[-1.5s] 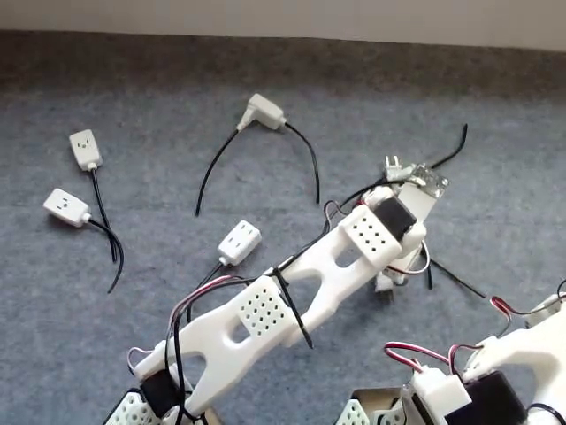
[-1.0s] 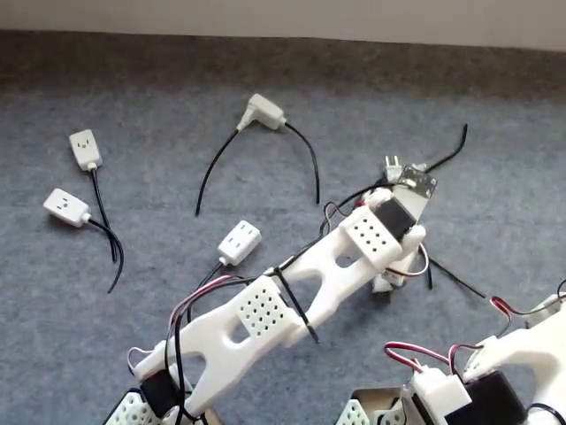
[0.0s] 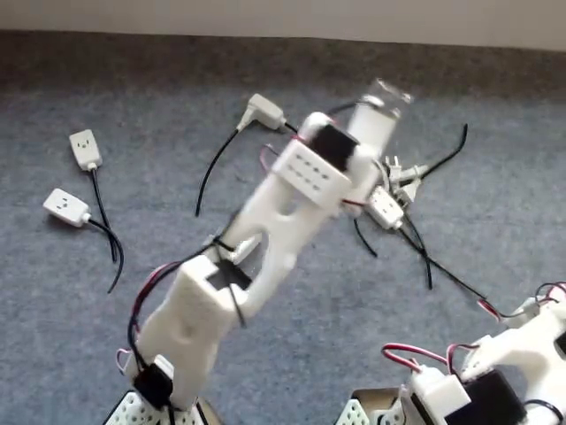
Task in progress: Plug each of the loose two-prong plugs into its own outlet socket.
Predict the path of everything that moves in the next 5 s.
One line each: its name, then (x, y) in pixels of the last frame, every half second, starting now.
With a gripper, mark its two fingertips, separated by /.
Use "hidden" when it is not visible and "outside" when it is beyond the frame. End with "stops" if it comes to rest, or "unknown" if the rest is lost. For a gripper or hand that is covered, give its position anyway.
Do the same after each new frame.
white two-prong plug with black cord: hidden hidden hidden (47, 281) (45, 282) (45, 282) (45, 282) (44, 282) (28, 281) (15, 281) (13, 282)
left gripper: (296, 199)/(312, 208) (204, 228)/(221, 231) (112, 257)/(130, 254) (37, 282)/(56, 273) (32, 289)/(55, 278) (36, 293)/(73, 281) (36, 293)/(68, 282) (34, 292)/(64, 282) (17, 289)/(40, 281) (4, 286)/(21, 277) (2, 285)/(19, 276)
right gripper: (482, 350)/(491, 354) (457, 337)/(466, 342) (431, 325)/(441, 331) (411, 315)/(421, 322) stops

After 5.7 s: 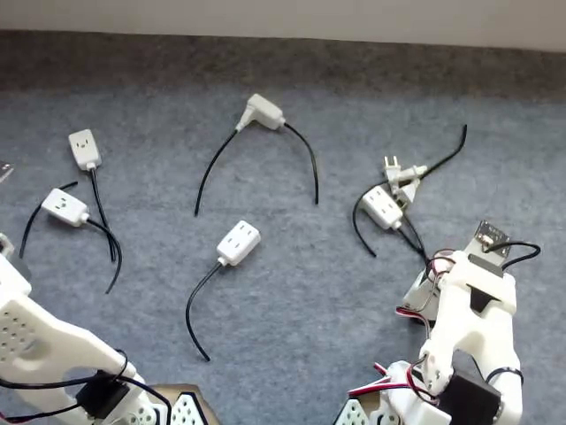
white two-prong plug with black cord: (13, 282) (16, 283) hidden hidden hidden hidden (0, 276) hidden hidden hidden hidden
left gripper: (7, 290)/(30, 277) (10, 298)/(32, 289) outside outside outside outside outside outside (0, 288)/(18, 276) (6, 291)/(33, 278) (11, 298)/(37, 287)

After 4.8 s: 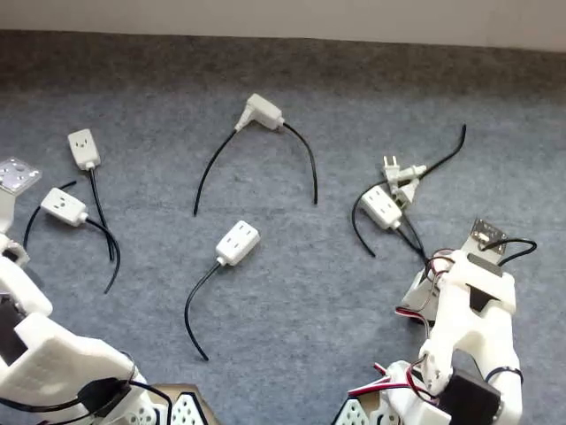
white two-prong plug with black cord: hidden (16, 283) (30, 286) (67, 291) (69, 295) (62, 289) (54, 283) (48, 279) hidden hidden hidden
left gripper: (13, 297)/(42, 285) (7, 299)/(29, 289) (22, 308)/(45, 302) (59, 314)/(79, 307) (64, 311)/(88, 300) (47, 306)/(70, 296) (30, 301)/(53, 291) (21, 301)/(44, 294) (37, 305)/(63, 297) (40, 295)/(76, 282) (39, 289)/(78, 275)

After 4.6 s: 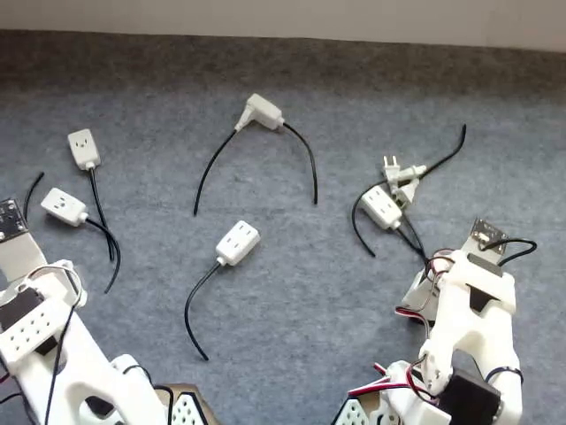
white two-prong plug with black cord: hidden hidden hidden hidden hidden (49, 279) (49, 279) (49, 279) (49, 279) (67, 280) (86, 281)
left gripper: (40, 292)/(78, 279) (39, 288)/(78, 274) (38, 283)/(79, 269) (37, 279)/(80, 264) (37, 285)/(78, 274) (34, 282)/(70, 267) (34, 281)/(71, 266) (34, 280)/(73, 264) (34, 280)/(74, 262) (55, 282)/(91, 268) (76, 284)/(108, 275)

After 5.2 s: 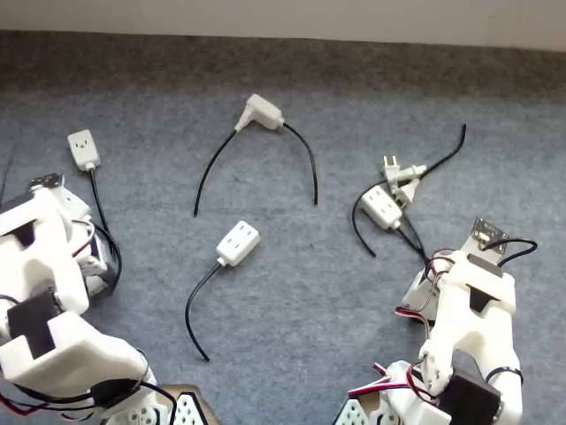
white two-prong plug with black cord: (94, 282) (102, 277) (108, 274) (111, 274) (111, 275) (111, 275) (105, 276) (77, 282) (51, 290) (51, 290) (68, 281)
left gripper: (84, 285)/(115, 277) (91, 279)/(128, 271) (96, 275)/(139, 267) (99, 274)/(144, 268) (100, 275)/(146, 270) (96, 279)/(141, 272) (87, 284)/(127, 274) (65, 285)/(92, 276) (39, 292)/(64, 280) (44, 301)/(84, 283) (64, 290)/(102, 277)

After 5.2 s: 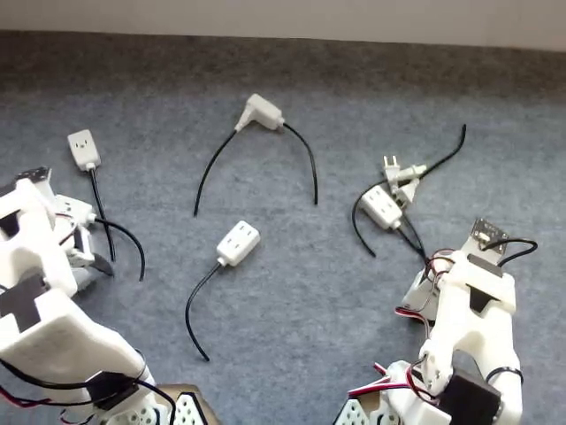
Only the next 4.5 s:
white two-prong plug with black cord: (80, 275) (108, 243) (108, 243) (113, 240) (105, 267) (100, 286) (98, 295) (92, 298) hidden hidden
white outlet socket with curved black cord: (72, 212) hidden hidden hidden hidden (85, 204) (85, 204) (85, 204) (94, 204) (106, 204)
left gripper: (73, 284)/(113, 274) (94, 251)/(140, 245) (96, 250)/(141, 241) (100, 248)/(142, 236) (96, 260)/(115, 253) (91, 288)/(111, 284) (92, 303)/(111, 302) (86, 304)/(104, 305) (82, 263)/(100, 264) (78, 212)/(98, 212)

